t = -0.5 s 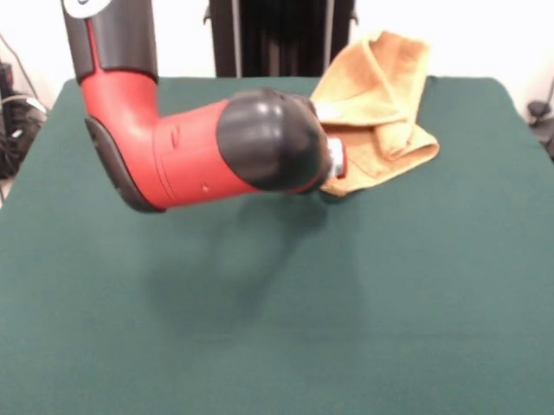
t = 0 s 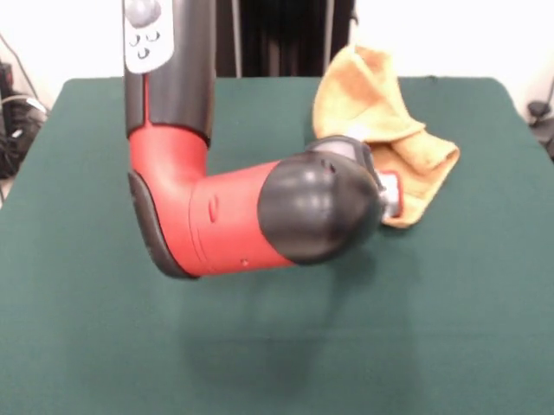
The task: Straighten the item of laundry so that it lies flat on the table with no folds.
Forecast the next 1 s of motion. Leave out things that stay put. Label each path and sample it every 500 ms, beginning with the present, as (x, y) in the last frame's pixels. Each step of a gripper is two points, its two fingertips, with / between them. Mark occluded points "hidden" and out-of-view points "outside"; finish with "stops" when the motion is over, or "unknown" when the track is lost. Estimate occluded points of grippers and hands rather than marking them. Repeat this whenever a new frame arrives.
orange towel: (381, 137) (400, 152) (415, 161)
gripper: (361, 197)/(361, 197) (426, 208)/(426, 208) (455, 210)/(455, 210)

